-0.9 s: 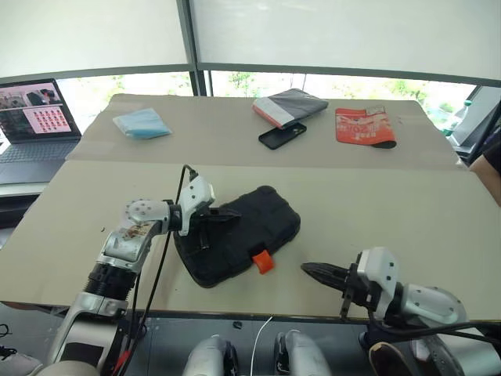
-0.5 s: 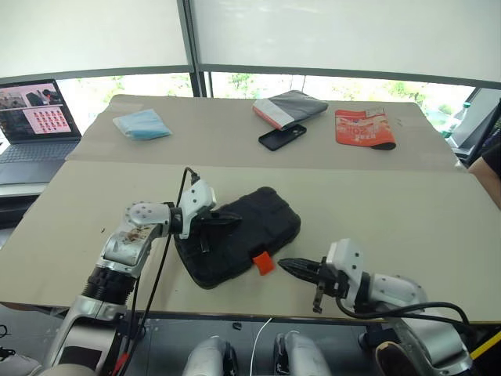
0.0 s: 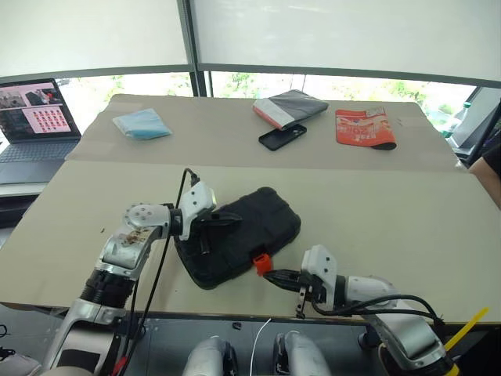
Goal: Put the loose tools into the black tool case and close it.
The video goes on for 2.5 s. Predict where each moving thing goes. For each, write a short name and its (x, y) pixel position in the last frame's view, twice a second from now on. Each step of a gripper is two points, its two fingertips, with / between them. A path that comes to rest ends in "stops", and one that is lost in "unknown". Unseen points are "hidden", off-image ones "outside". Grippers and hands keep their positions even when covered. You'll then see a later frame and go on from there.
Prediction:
left gripper: (242, 217)/(242, 219) (242, 218)/(242, 220) (240, 218)/(240, 220) (240, 219)/(240, 222) (225, 222)/(224, 233) (141, 226)/(159, 252)
right gripper: (264, 273)/(263, 276) (258, 267)/(257, 270) (257, 265)/(256, 267) (255, 258)/(254, 260) (295, 240)/(290, 253) (365, 231)/(350, 262)

